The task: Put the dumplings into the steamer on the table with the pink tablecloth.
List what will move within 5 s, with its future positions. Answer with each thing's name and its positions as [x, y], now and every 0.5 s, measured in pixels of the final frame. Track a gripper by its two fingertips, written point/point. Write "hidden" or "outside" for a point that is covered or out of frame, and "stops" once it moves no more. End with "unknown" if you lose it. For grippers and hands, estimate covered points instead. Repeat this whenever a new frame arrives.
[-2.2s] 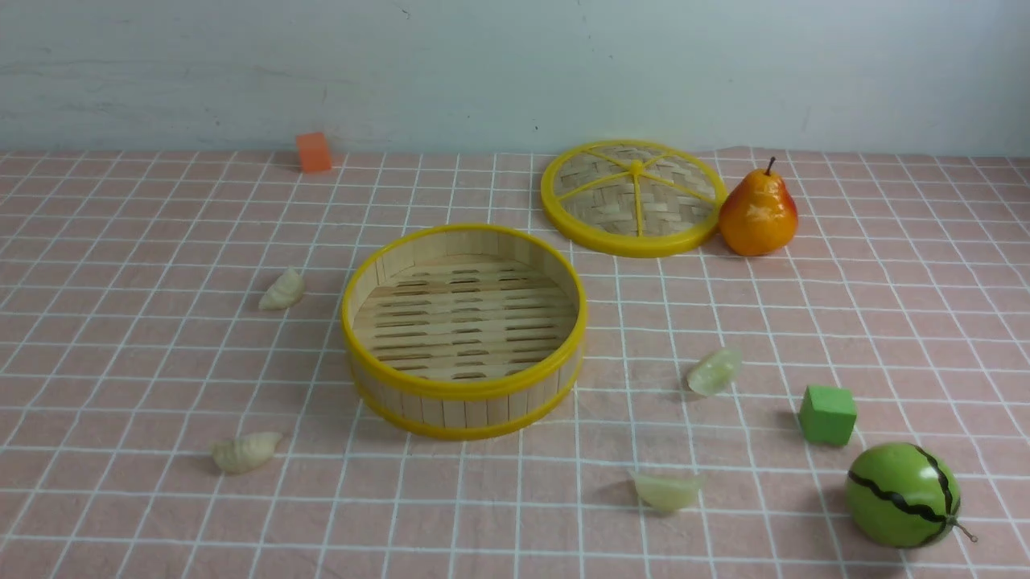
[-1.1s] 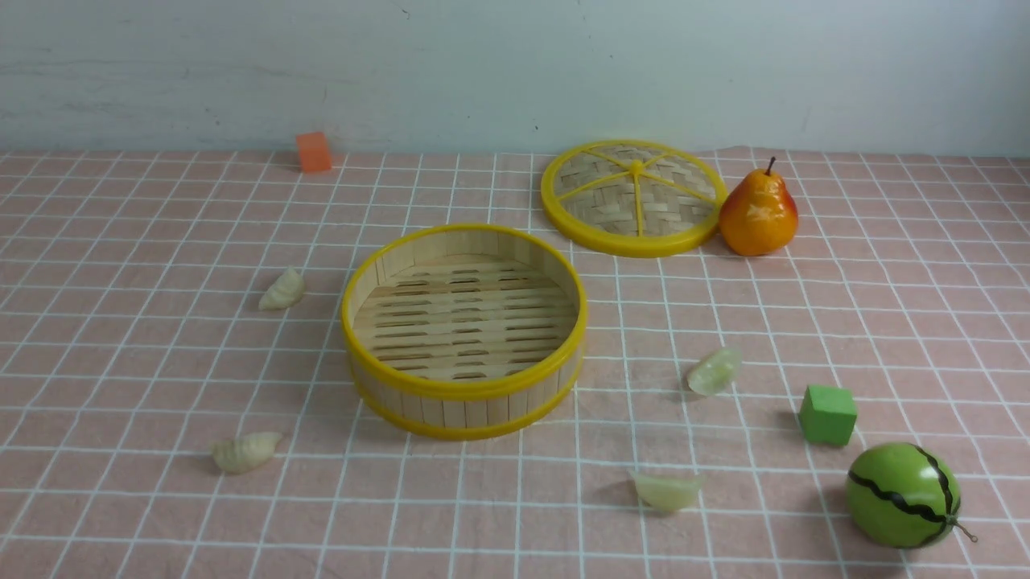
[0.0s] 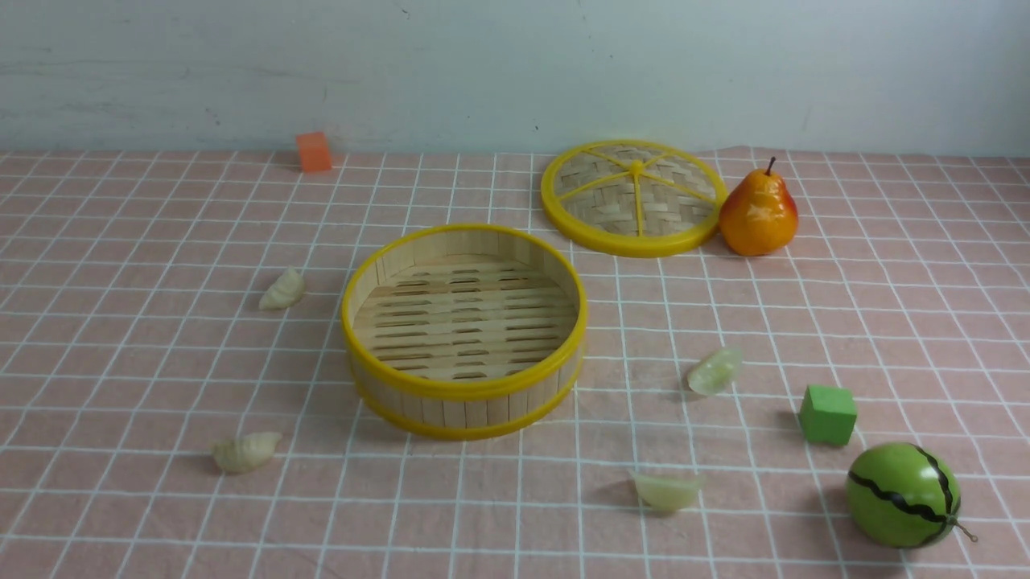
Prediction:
white dumpling: [283, 289] [283, 289] [283, 289] [283, 289] [284, 267] [375, 283] [437, 297] [439, 294] [439, 294] hidden [439, 294]
white dumpling: [246, 452] [246, 452] [246, 452] [246, 452] [246, 452] [246, 452] [246, 452] [246, 452] [237, 454] [353, 382] [436, 350]
robot's left gripper: outside [169, 275]/[169, 275] [329, 221]/[333, 220] [260, 251]/[312, 251] [289, 289]/[309, 289] [415, 217]/[436, 214] [401, 249]/[453, 252] [276, 419]/[312, 445] [255, 451]/[274, 459] [404, 288]/[425, 290] [440, 346]/[481, 354]
robot's right gripper: outside outside [943, 559]/[946, 559] [824, 540]/[827, 539] [784, 555]/[786, 554] [782, 553]/[784, 552] [779, 560]/[782, 559] [764, 574]/[766, 572] [758, 566]/[760, 565] [756, 556]/[759, 555] [772, 561]/[776, 559]

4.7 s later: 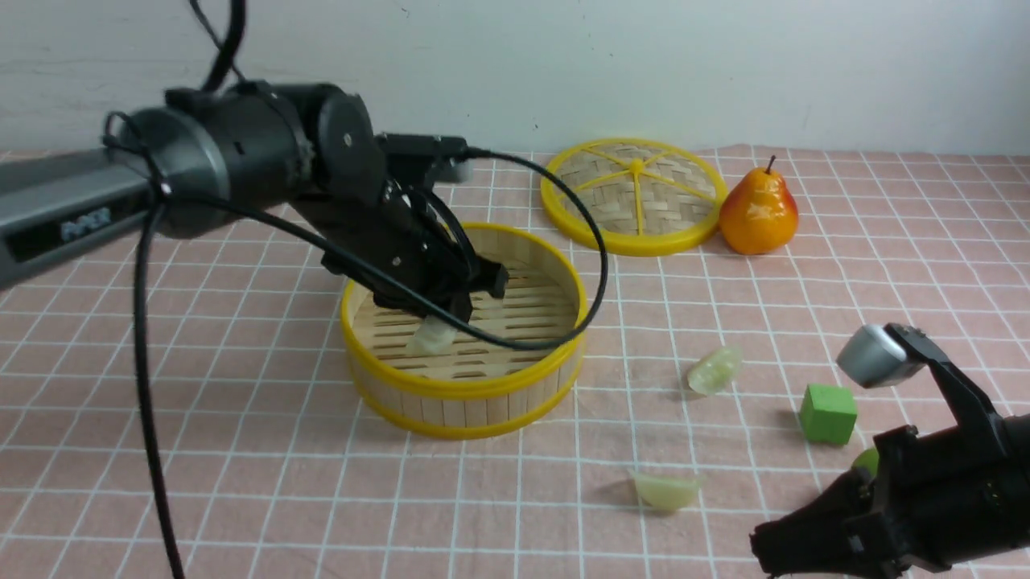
white dumpling: [435, 333] [438, 362] stops
pale green dumpling: [713, 372] [713, 372] [713, 372] [713, 365] [715, 372] hidden [510, 299] [510, 299] [510, 299] hidden hidden
pale green dumpling: [666, 491] [666, 491] [666, 491] [666, 491] [666, 491] [666, 491] [666, 491] [668, 491] [677, 481] [598, 417] [501, 352]
robot's left gripper: [450, 316]/[469, 319] [417, 264]/[460, 271] [173, 254]/[173, 254] outside outside outside stops
robot's right gripper: [756, 556]/[759, 554] [815, 522]/[820, 520] [696, 371]/[753, 370] [675, 372]/[723, 374] [689, 385]/[716, 379] [502, 266]/[526, 253] [479, 294]/[534, 263] [633, 438]/[673, 401] [653, 508]/[668, 483] [517, 292]/[539, 275] [468, 356]/[505, 330]

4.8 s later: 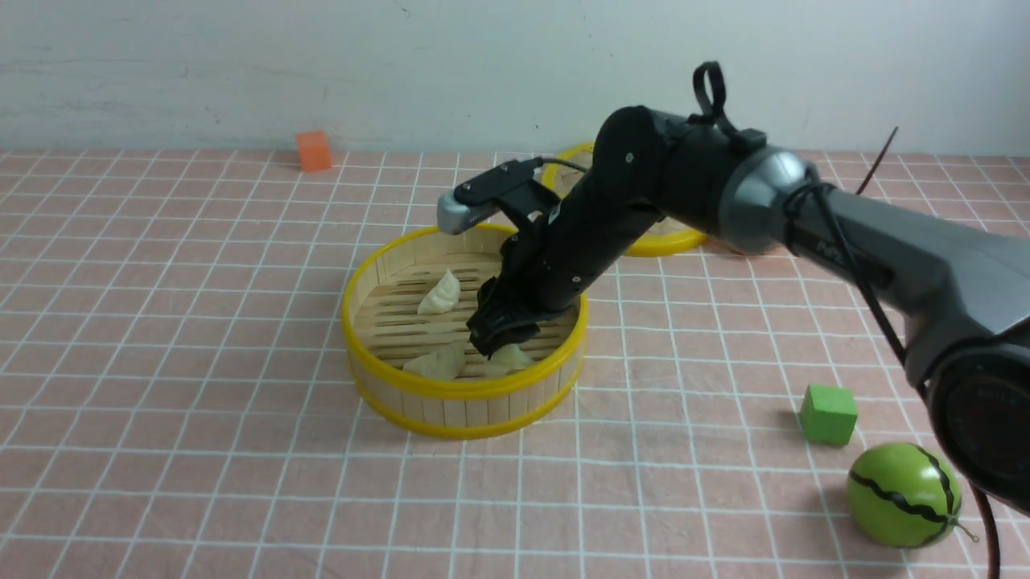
robot's right gripper: [477, 342]/[498, 327] [525, 229]/[577, 200] [831, 168]/[831, 168] [912, 442]/[913, 441] [854, 532]/[856, 531] outside outside stops

